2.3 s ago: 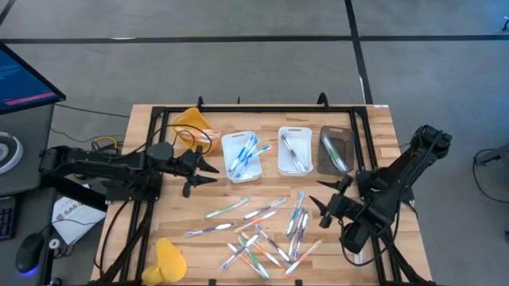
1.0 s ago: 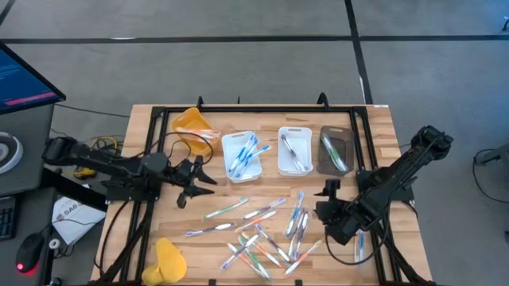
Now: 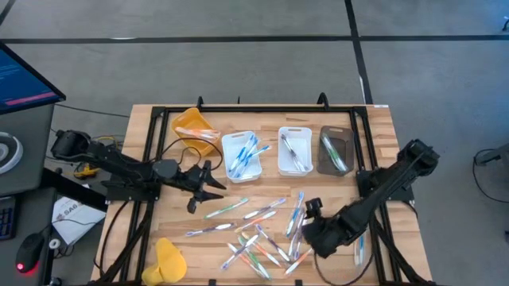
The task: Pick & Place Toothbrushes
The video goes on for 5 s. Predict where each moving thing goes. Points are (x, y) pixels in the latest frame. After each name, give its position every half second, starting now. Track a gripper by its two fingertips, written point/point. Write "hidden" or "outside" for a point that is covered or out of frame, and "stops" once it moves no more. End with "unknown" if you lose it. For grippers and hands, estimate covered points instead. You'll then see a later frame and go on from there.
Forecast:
robot's right gripper: (309, 233)/(305, 219) (292, 245)/(292, 229) (282, 251)/(283, 236) (301, 239)/(311, 228) (323, 215)/(335, 207) (314, 219)/(326, 216) (293, 234)/(304, 231) (295, 233)/(308, 232) (305, 227)/(319, 226) (302, 223)/(316, 223) (303, 227)/(316, 227)

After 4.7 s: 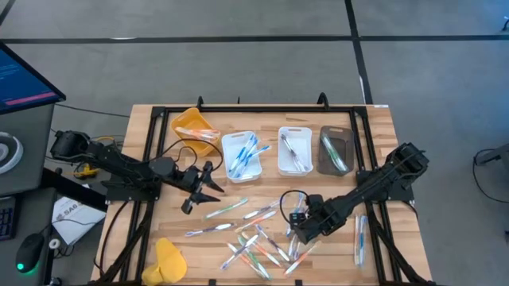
black and white toothbrush: (301, 235) (301, 236) (302, 236) (308, 235) (310, 224) (305, 198) (301, 171) (297, 150) stops
orange and white toothbrush: (303, 257) (303, 258) (304, 258) (326, 268) (340, 274) stops
robot's left gripper: (224, 193)/(221, 201) (225, 194)/(221, 201) (225, 194)/(221, 201) (225, 194)/(221, 202) (225, 195)/(221, 202) (225, 195)/(221, 202) (225, 192)/(222, 200) (225, 193)/(222, 200) (225, 193)/(222, 201) (227, 185)/(225, 193) (227, 183)/(226, 191)
robot's right gripper: (302, 223)/(315, 222) (302, 228)/(315, 227) (301, 227)/(314, 225) (306, 223)/(311, 222) (311, 217)/(311, 217) (315, 201)/(316, 201) (297, 155)/(298, 154) (298, 139)/(299, 138) (285, 143)/(286, 142) (280, 141)/(281, 140) (287, 143)/(288, 142)

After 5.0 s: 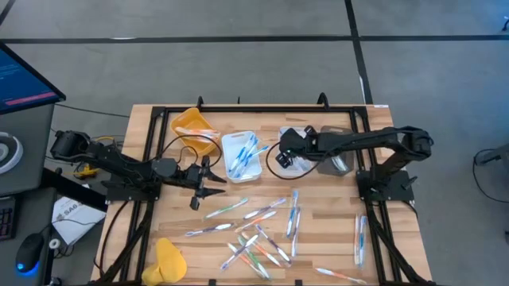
robot's right gripper: (287, 143)/(288, 142) (287, 145)/(292, 142) (277, 167)/(284, 155) (292, 215)/(296, 201) (314, 250)/(319, 234) (317, 267)/(320, 251) (329, 282)/(333, 265) (336, 280)/(340, 265) (336, 278)/(340, 263) (333, 280)/(337, 265) (330, 273)/(333, 259)

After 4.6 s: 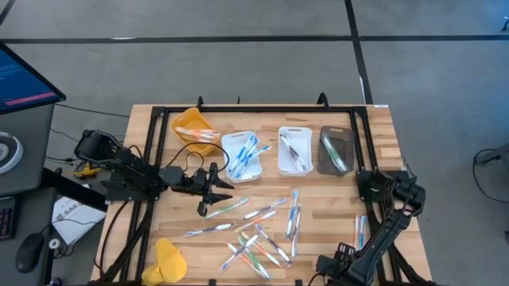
orange and white toothbrush: hidden hidden (336, 275) (332, 273) (332, 273) (304, 259) (286, 251) (271, 244) (262, 238) (260, 232) (259, 230)
robot's left gripper: (235, 189)/(233, 197) (235, 189)/(233, 197) (235, 188)/(234, 195) (235, 188)/(234, 195) (235, 188)/(234, 195) (233, 208)/(229, 216) (235, 212)/(230, 223) (248, 218)/(240, 235) (247, 221)/(240, 237) (247, 223)/(241, 236) (245, 226)/(245, 227)
robot's right gripper: (332, 278)/(336, 263) (330, 271)/(333, 260) (327, 265)/(328, 263) (324, 261)/(324, 260) (326, 262)/(326, 261) (291, 248)/(291, 247) (257, 241)/(257, 240) (255, 238)/(255, 236) (249, 223)/(249, 221) stops

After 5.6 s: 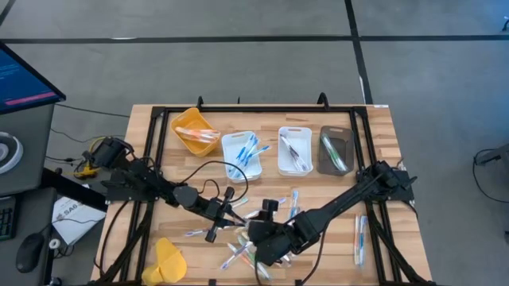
orange and white toothbrush: (257, 228) (254, 224) (241, 202) (218, 156) (207, 139) (203, 137) (200, 138) (200, 136) (200, 137) (198, 139) (197, 142)
robot's left gripper: (246, 225)/(245, 226) (246, 225)/(246, 226) (241, 199)/(241, 201) (222, 149)/(222, 150) (212, 130)/(213, 131) (205, 133)/(206, 134) (203, 135)/(203, 136) (199, 133)/(199, 134) (200, 136)/(200, 138) (203, 138)/(202, 142) (202, 137)/(202, 141)
robot's right gripper: (248, 230)/(250, 219) (290, 224)/(295, 210) (304, 227)/(308, 214) (309, 210)/(314, 197) (302, 202)/(305, 188) (316, 172)/(321, 160) (316, 168)/(320, 156) (315, 176)/(316, 162) (311, 179)/(313, 167) stops

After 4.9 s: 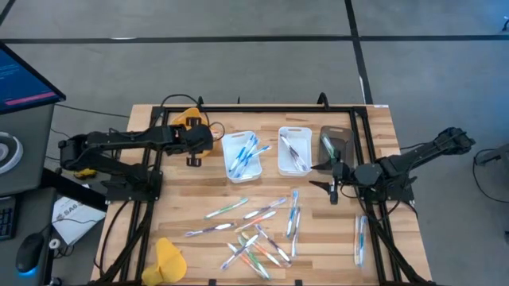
robot's left gripper: (202, 137)/(202, 141) (203, 138)/(204, 142) (209, 150)/(211, 154) (222, 172)/(223, 176) (224, 179)/(224, 184) (225, 176)/(225, 188) (229, 179)/(229, 192) (233, 189)/(231, 201) (233, 189)/(231, 201) (235, 192)/(232, 205) (233, 220)/(228, 233)
robot's right gripper: (309, 181)/(310, 168) (309, 182)/(310, 169) (307, 187)/(307, 174) (302, 193)/(301, 180) stops

